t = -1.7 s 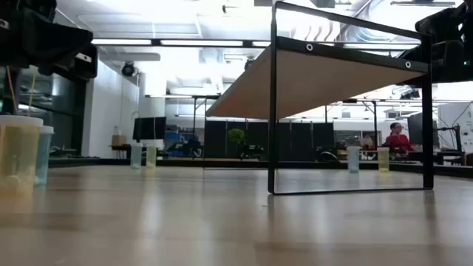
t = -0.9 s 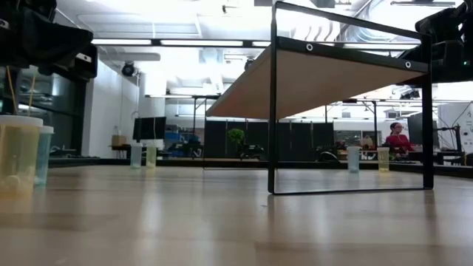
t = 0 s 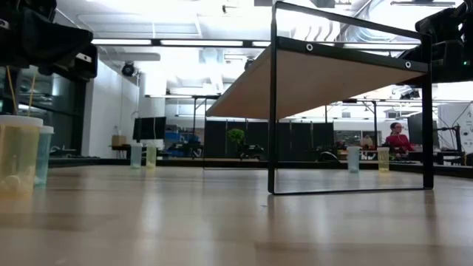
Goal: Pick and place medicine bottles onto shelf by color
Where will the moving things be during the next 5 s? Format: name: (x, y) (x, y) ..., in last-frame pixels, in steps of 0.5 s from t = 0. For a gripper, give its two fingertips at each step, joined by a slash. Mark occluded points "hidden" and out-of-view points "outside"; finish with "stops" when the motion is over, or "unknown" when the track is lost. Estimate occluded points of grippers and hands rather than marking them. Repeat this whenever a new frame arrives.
robot's left gripper: (89, 36)/(89, 36) (89, 36)/(89, 36) (89, 36)/(89, 36) (89, 36)/(89, 36) (89, 37)/(89, 37) (89, 36)/(89, 36) (89, 36)/(89, 36) (89, 37)/(89, 36) (94, 33)/(94, 33) (119, 2)/(119, 2) (168, 40)/(169, 36)
robot's right gripper: (362, 73)/(362, 73) (362, 73)/(362, 73) (362, 73)/(362, 73) (362, 73)/(362, 73) (362, 73)/(362, 73) (362, 73)/(362, 73) (362, 73)/(362, 73) (362, 73)/(362, 73) (376, 8)/(376, 8) (354, 39)/(359, 39) (363, 95)/(383, 91)

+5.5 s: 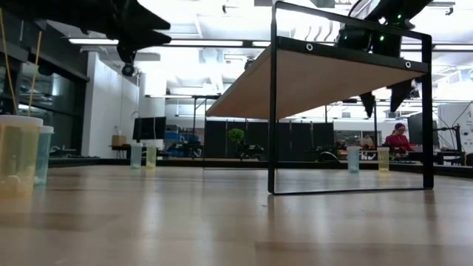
yellow medicine bottle: (384, 160) (384, 160) (386, 159) (387, 159) (389, 159) (382, 137) (375, 115) (369, 97) hidden hidden hidden
robot's left gripper: (171, 38)/(171, 27) (171, 30)/(169, 18) stops
robot's right gripper: (367, 118)/(389, 114) (364, 139)/(387, 135) (370, 147)/(395, 143) (374, 152)/(395, 150) (379, 159)/(394, 158) (383, 156)/(393, 155) (383, 148)/(391, 147) (341, 89)/(347, 91) (286, 68)/(292, 70) (265, 90)/(271, 90) (269, 96)/(275, 97)

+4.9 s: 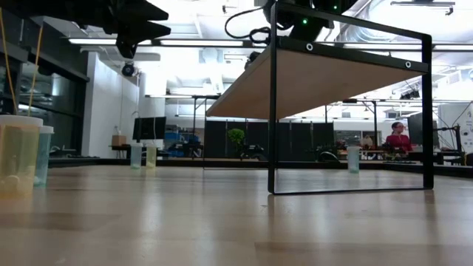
robot's left gripper: (171, 30)/(169, 18) (171, 31)/(169, 18) (171, 31)/(169, 18) (171, 31)/(169, 18) (171, 31)/(169, 18) (171, 32)/(169, 19) (171, 31)/(169, 20) (173, 36)/(172, 25) (184, 70)/(190, 69) (161, 120)/(170, 122) (152, 141)/(163, 146)
robot's right gripper: (267, 95)/(273, 96) (268, 96)/(274, 97) (267, 97)/(274, 97) (264, 93)/(271, 94) (261, 92)/(273, 93) (273, 44)/(284, 46) (316, 4)/(318, 18) (322, 18)/(322, 32) (322, 10)/(323, 24) stops

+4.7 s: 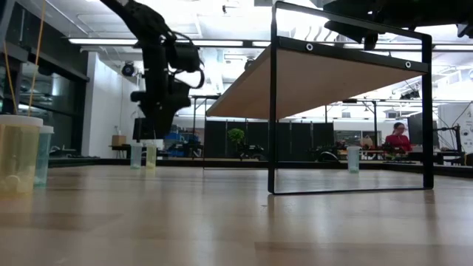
yellow medicine bottle: (151, 156) (151, 156) (151, 156) (151, 156) (152, 156) (153, 152) (157, 131) (170, 84) (204, 53) hidden hidden
robot's left gripper: (156, 131)/(166, 134) (150, 144)/(160, 149) (149, 145)/(159, 150) (149, 145)/(158, 149) (150, 146)/(157, 149) (151, 146)/(156, 149) (154, 132)/(160, 134) (161, 82)/(167, 80) (198, 33)/(203, 30) (241, 69)/(246, 68) (251, 82)/(254, 82)

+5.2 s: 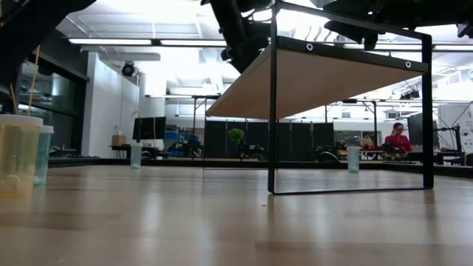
robot's left gripper: (251, 82)/(254, 83) (251, 86)/(254, 86) (251, 86)/(254, 86) (251, 86)/(254, 86) (249, 86)/(253, 87) (246, 73)/(249, 73) (242, 20)/(247, 16) (215, 16)/(219, 10) (198, 22)/(199, 12) (198, 14)/(197, 4) (198, 15)/(197, 4)

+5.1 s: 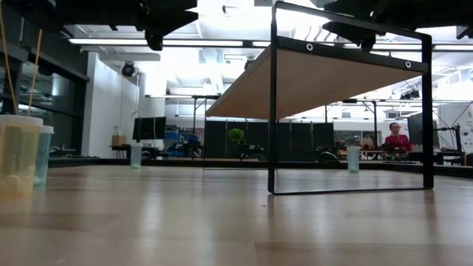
robot's left gripper: (198, 15)/(197, 4) (198, 18)/(198, 8) (198, 21)/(198, 11) (198, 19)/(198, 10) (198, 24)/(197, 13) stops
robot's right gripper: (323, 6)/(321, 23) outside/(388, 17) outside outside outside outside outside outside outside outside outside/(293, 3)

